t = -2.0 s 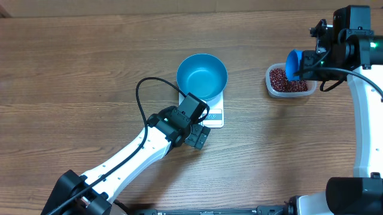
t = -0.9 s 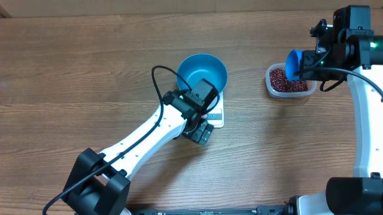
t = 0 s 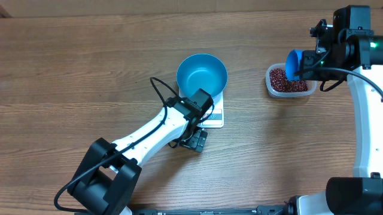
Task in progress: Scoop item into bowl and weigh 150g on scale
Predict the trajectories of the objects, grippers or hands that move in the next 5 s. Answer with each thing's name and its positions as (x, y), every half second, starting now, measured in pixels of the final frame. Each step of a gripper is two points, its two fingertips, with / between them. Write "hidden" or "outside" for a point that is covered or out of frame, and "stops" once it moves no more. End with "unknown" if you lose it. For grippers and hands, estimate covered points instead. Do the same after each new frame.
blue measuring scoop: (297, 65) (297, 65) (297, 65) (297, 64) (297, 64) (300, 72) (303, 77) (305, 78) (303, 79) (299, 80) (298, 79)
robot's right gripper: (304, 71)/(304, 71) (304, 71)/(304, 71) (304, 71)/(304, 71) (304, 71)/(304, 71) (304, 70)/(304, 70) (305, 74)/(305, 74) (309, 73)/(309, 73) (307, 78)/(307, 78) (300, 84)/(300, 84) (292, 90)/(292, 90) (291, 88)/(291, 88)

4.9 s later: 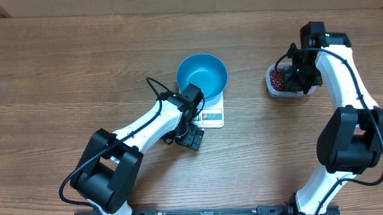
robot's right gripper: (291, 89)/(291, 89) (286, 87)/(286, 87) (282, 88)/(282, 88) (285, 85)/(285, 85) (280, 87)/(280, 87) (285, 85)/(285, 85) (293, 87)/(293, 87) (298, 87)/(298, 87) (300, 85)/(300, 85) (310, 88)/(310, 88) (309, 83)/(309, 83)

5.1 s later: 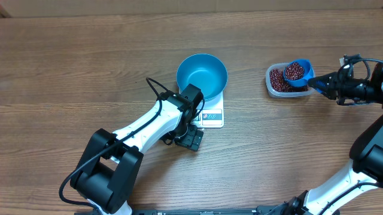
blue measuring scoop: (301, 75) (316, 64) (314, 51) (275, 43) (230, 37) (215, 42) (212, 54) (208, 64) stops
robot's right gripper: (309, 83)/(309, 83) (324, 74)/(324, 74) (324, 66)/(324, 66) (278, 62)/(278, 62) (239, 48)/(239, 48) (229, 50)/(229, 50) (229, 61)/(229, 61) (218, 72)/(218, 72) (216, 68)/(216, 68) (217, 65)/(217, 65) (219, 63)/(219, 63)

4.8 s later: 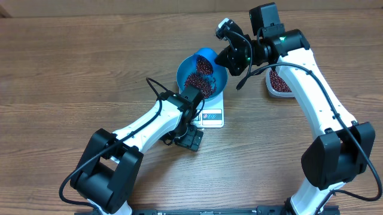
blue measuring scoop: (208, 61) (205, 66) (205, 62) (205, 58) (204, 58) (203, 56) (233, 49) (277, 47) (294, 64) (305, 70) (305, 72)
robot's right gripper: (217, 61)/(217, 61) (212, 67)/(212, 67) (213, 64)/(213, 64) (213, 61)/(213, 61) (213, 62)/(213, 62) (213, 61)/(213, 61) (223, 42)/(223, 42) (290, 50)/(290, 50) (308, 64)/(308, 64) (306, 68)/(306, 68) (306, 68)/(306, 68)

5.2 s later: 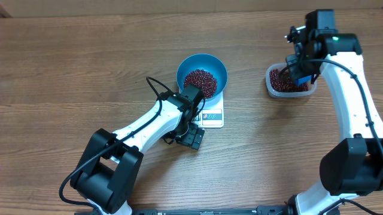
blue measuring scoop: (303, 73) (302, 76) (302, 77) (302, 78) (302, 79) (301, 78) (299, 78) (296, 78) (293, 78) (291, 78) (289, 78)
robot's right gripper: (299, 69)/(299, 69) (297, 72)/(297, 72) (297, 74)/(297, 74) (296, 77)/(298, 76) (297, 79)/(300, 78) (297, 79)/(298, 79) (294, 80)/(294, 80) (290, 80)/(290, 80) (285, 79)/(285, 79) (282, 78)/(282, 78) (282, 76)/(282, 76)

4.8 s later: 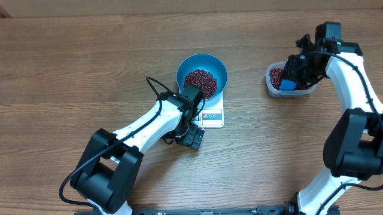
blue measuring scoop: (290, 78) (289, 79) (289, 79) (292, 80) (294, 80) (298, 79) (301, 75) (302, 67) (289, 61) (254, 57) (219, 53)
robot's right gripper: (282, 76)/(282, 76) (282, 77)/(282, 77) (290, 77)/(290, 77) (300, 78)/(300, 78) (301, 78)/(301, 78) (303, 76)/(303, 76) (314, 77)/(314, 77) (317, 71)/(317, 71) (305, 54)/(305, 54) (247, 51)/(247, 51) (220, 52)/(220, 52)

